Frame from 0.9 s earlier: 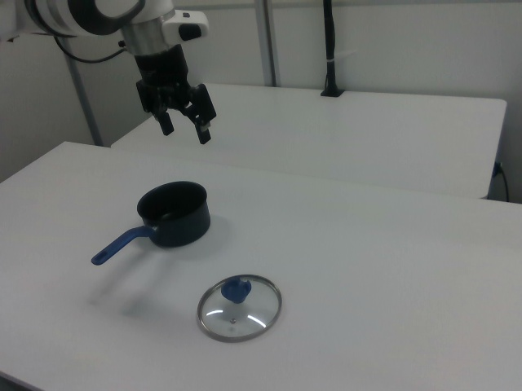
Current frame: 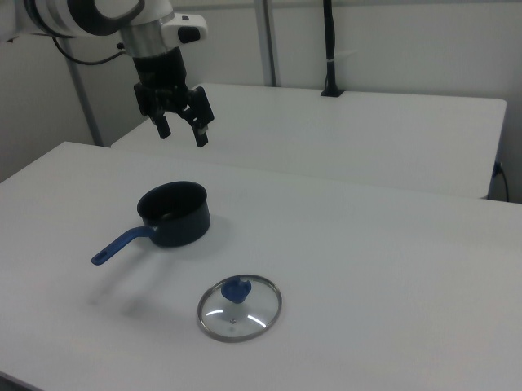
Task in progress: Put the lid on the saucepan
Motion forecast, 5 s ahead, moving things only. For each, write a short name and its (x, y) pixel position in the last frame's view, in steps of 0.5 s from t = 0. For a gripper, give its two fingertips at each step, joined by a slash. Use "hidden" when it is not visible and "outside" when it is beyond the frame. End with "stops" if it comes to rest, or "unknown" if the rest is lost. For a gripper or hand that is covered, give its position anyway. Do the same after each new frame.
glass lid with blue knob: (239, 307) (239, 307) (239, 307) (238, 306) (232, 297) (212, 239) (192, 182) (179, 187) (167, 193) (169, 197) (170, 198)
gripper: (202, 144)/(168, 137) (215, 177)/(172, 175) (246, 253)/(206, 250) (246, 292)/(211, 282) (248, 294)/(225, 286) (237, 251)/(216, 243) (202, 175)/(185, 167) (179, 186)/(168, 177) (174, 192)/(164, 183) (175, 194)/(161, 183) (170, 178)/(155, 165)

